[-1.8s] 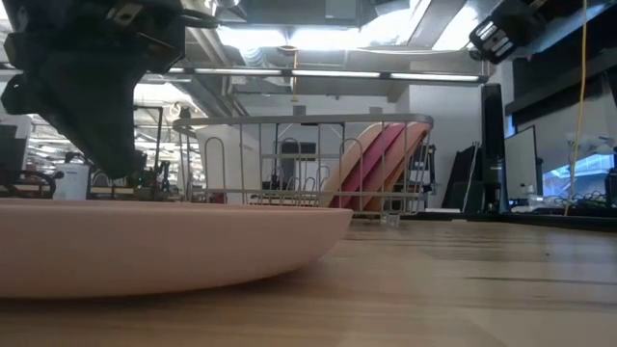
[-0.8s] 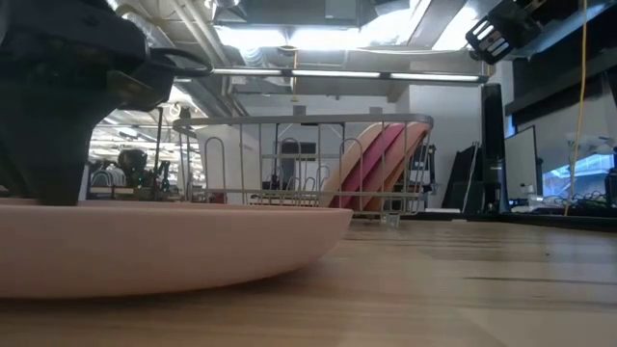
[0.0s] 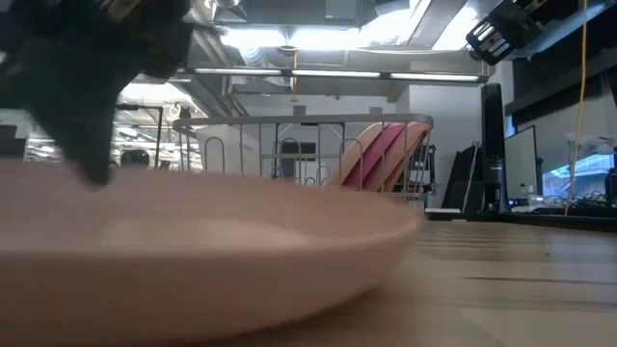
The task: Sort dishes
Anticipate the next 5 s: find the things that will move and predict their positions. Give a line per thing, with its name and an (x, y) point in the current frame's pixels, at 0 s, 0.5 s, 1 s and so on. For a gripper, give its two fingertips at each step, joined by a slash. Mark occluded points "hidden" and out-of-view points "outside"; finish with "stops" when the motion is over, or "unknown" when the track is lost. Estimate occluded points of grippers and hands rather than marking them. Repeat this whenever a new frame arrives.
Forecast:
pale pink plate: (174, 247) (265, 0) (297, 12) (323, 31) (328, 80) (333, 110) (333, 111) (335, 130) (338, 128) (345, 166) (341, 167)
robot's left gripper: (89, 193)/(90, 192) (209, 22)/(209, 22) outside (271, 20)/(271, 20) (300, 52)/(300, 52) (308, 62)/(308, 62) (317, 58)/(317, 58) (330, 79)/(330, 79) (338, 75)/(338, 75) (350, 83)/(350, 84) (352, 74)/(352, 74)
robot's right gripper: outside/(534, 8) outside/(514, 18) outside/(515, 14) outside/(508, 19) (477, 50)/(456, 66) (460, 57)/(441, 70) (453, 77)/(434, 89) stops

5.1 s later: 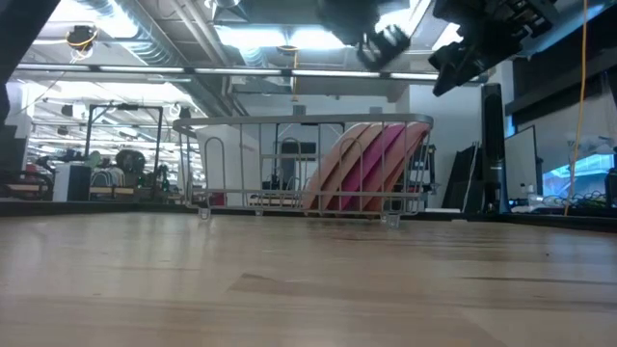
robot's left gripper: (351, 54)/(352, 54) outside outside (200, 67)/(200, 67) (259, 142)/(259, 142) (270, 145)/(270, 145) (200, 106)/(200, 106) (193, 113)/(193, 113) (204, 123)/(204, 123) (179, 183)/(179, 183) (144, 224)/(144, 224)
robot's right gripper: (454, 79)/(435, 90) (472, 14)/(456, 33) outside (498, 1)/(481, 28) (486, 53)/(471, 76) (476, 81)/(467, 99) (479, 94)/(470, 112) (481, 125)/(476, 138) (497, 150)/(492, 162) (501, 155)/(496, 168) (501, 155)/(496, 168)

